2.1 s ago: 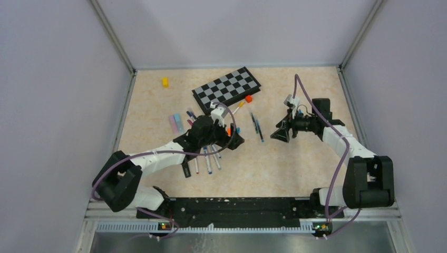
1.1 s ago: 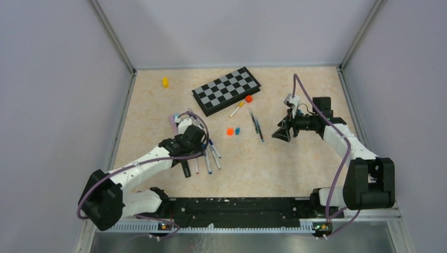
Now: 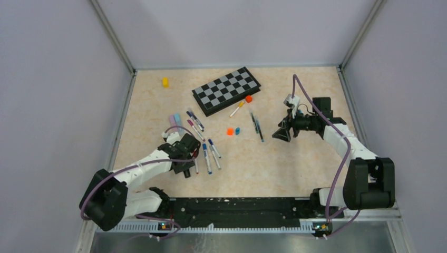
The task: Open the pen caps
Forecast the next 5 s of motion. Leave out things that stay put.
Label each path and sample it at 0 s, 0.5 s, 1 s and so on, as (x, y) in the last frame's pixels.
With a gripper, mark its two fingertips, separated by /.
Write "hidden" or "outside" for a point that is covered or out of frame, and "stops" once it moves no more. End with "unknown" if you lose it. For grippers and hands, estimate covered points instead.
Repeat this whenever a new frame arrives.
black highlighter with pink tip: (186, 168) (186, 166) (200, 155) (233, 136) (247, 130) (248, 129) (249, 128) (249, 134) (249, 141) (249, 146) (249, 146)
pink highlighter cap: hidden hidden hidden (239, 119) (244, 118) (244, 118) (243, 118) (241, 125) (240, 134) (240, 141) (240, 140)
robot's left gripper: (181, 169)/(189, 165) (182, 166)/(186, 163) (198, 146)/(202, 145) (233, 130)/(236, 129) (245, 127)/(248, 125) (246, 127)/(249, 125) (246, 126)/(250, 124) (224, 118)/(238, 120) (232, 125)/(239, 138) (242, 136)/(244, 145) (243, 138)/(244, 141)
robot's right gripper: (272, 135)/(277, 126) (272, 136)/(277, 126) (270, 137)/(273, 127) (257, 142)/(260, 132) (250, 134)/(256, 126) (245, 136)/(251, 131) (247, 133)/(248, 132) (248, 137)/(248, 137) (250, 149)/(250, 149) stops

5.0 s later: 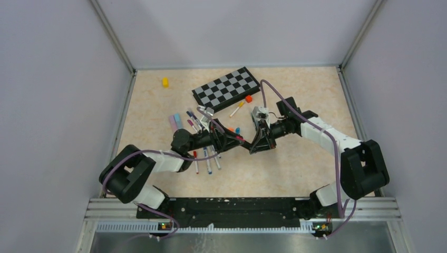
black highlighter with pink tip: (249, 146) (249, 146) (251, 147) (250, 147) (248, 147) (271, 129) (288, 119) (301, 118) (310, 119) (309, 122) (308, 123)
pink highlighter cap: (240, 140) (240, 140) (242, 142) (241, 142) (204, 104) (214, 125) hidden hidden hidden hidden hidden
robot's left gripper: (243, 138)/(244, 141) (244, 137)/(244, 139) (246, 139)/(246, 140) (244, 137)/(245, 138) (205, 98)/(206, 100) (214, 120)/(215, 121) (236, 139)/(237, 140) (246, 137)/(247, 138) stops
robot's right gripper: (249, 150)/(249, 150) (248, 150)/(248, 149) (248, 150)/(247, 145) (246, 149)/(246, 148) (246, 149)/(245, 149) (266, 129)/(266, 128) (292, 116)/(292, 116) (307, 116)/(307, 116) (308, 120)/(308, 120) stops

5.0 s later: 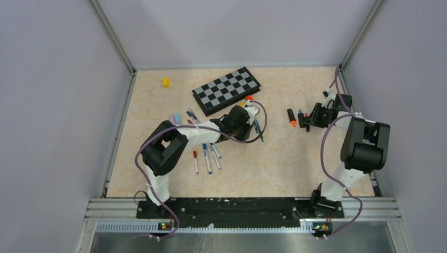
white pen with yellow tip: hidden hidden hidden (236, 110) (236, 110) (236, 110) (236, 110) hidden hidden (248, 120) (254, 121)
yellow pen cap: (241, 104) (241, 104) (241, 104) (241, 104) hidden hidden hidden hidden hidden (251, 108) (256, 108)
robot's left gripper: (245, 135)/(249, 137) (246, 126)/(252, 130) (227, 119)/(244, 129) (222, 111)/(237, 118) (230, 103)/(243, 108) (234, 104)/(241, 108) (236, 108)/(239, 110) (238, 111)/(238, 111) (237, 111)/(237, 111) (247, 113)/(247, 113) (256, 119)/(256, 119)
robot's right gripper: (305, 122)/(308, 123) (305, 122)/(310, 123) (306, 120)/(312, 119) (298, 123)/(304, 117) (299, 124)/(305, 119) (300, 125)/(306, 120) (299, 126)/(305, 121) (298, 126)/(304, 121) (287, 130)/(292, 124) (271, 129)/(274, 121) (259, 126)/(262, 123)

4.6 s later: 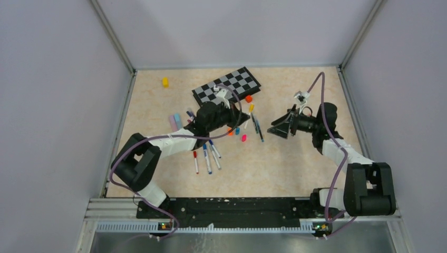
white pen with yellow tip: (248, 120) (256, 122) (257, 120) (258, 122) (258, 125) (257, 128) (256, 126) (253, 123) (250, 121) (246, 117) (246, 127)
yellow pen cap: (251, 108) (257, 108) (257, 107) (258, 109) (257, 112) (254, 116) (251, 115) (248, 113) (245, 111) (240, 107) (237, 104)
robot's left gripper: (250, 116)/(250, 116) (256, 118)/(256, 118) (257, 116)/(257, 116) (260, 120)/(260, 120) (250, 117)/(259, 120) (244, 115)/(253, 117) (253, 117)/(258, 118) (256, 119)/(256, 119) (246, 108)/(246, 108) (239, 101)/(239, 101) (219, 82)/(219, 82)
robot's right gripper: (267, 129)/(271, 123) (257, 126)/(260, 124) (254, 128)/(257, 126) (255, 126)/(255, 126) (255, 126)/(255, 125) (254, 133)/(254, 133) (253, 136)/(253, 136) (253, 136)/(253, 136) (248, 127)/(248, 127) (245, 120)/(245, 120) (246, 128)/(246, 128)

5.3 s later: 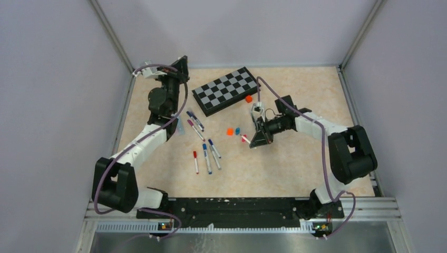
white pen with yellow tip: (248, 141) (265, 129) hidden hidden (316, 115) (317, 120) (316, 127) stops
robot's left gripper: (184, 57)/(184, 57) (218, 94)/(218, 94) (240, 127)/(240, 127) (252, 140)/(252, 140) (256, 143)/(256, 143) (252, 142)/(253, 143) stops
robot's right gripper: (250, 146)/(250, 146) (267, 133)/(267, 133) (278, 128)/(278, 128) (291, 123)/(291, 123) (313, 120)/(314, 120) (319, 128)/(319, 128) (316, 130)/(319, 131) (316, 131)/(318, 131) (315, 130)/(318, 131) stops

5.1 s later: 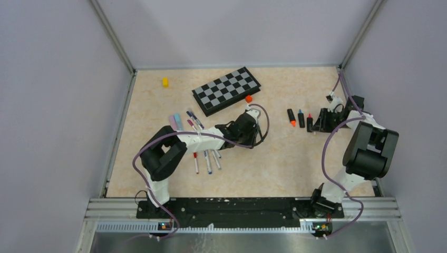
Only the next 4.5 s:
robot's left gripper: (250, 142)/(255, 144) (249, 136)/(257, 137) (250, 137)/(256, 136) (250, 141)/(255, 140) (251, 144)/(256, 143) (251, 146)/(256, 144) (249, 145)/(255, 142) (246, 151)/(251, 148) (244, 146)/(249, 143) (249, 143)/(253, 139)
robot's right gripper: (312, 129)/(315, 130) (308, 126)/(311, 127) (280, 141)/(280, 138) (263, 161)/(263, 161) (255, 151)/(255, 151) (253, 146)/(253, 146) (255, 144)/(255, 144) (253, 144)/(254, 141) (252, 152)/(252, 145) (249, 144)/(251, 138)

